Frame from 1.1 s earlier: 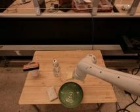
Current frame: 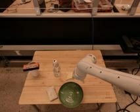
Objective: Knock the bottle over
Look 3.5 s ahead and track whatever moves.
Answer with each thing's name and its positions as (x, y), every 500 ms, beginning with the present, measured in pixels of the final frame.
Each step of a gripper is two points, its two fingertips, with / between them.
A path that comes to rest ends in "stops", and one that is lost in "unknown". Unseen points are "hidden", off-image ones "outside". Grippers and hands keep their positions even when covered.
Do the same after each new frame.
clear plastic bottle: (56, 68) (56, 68) (56, 68) (56, 68) (56, 68) (56, 68) (56, 71) (56, 84)
robot's right gripper: (81, 82)/(67, 80) (81, 82)/(67, 80) (81, 81)/(67, 79) (73, 67)/(68, 66) (68, 58)/(67, 58) (58, 58)/(58, 58) (55, 64)/(55, 64) (60, 79)/(60, 79)

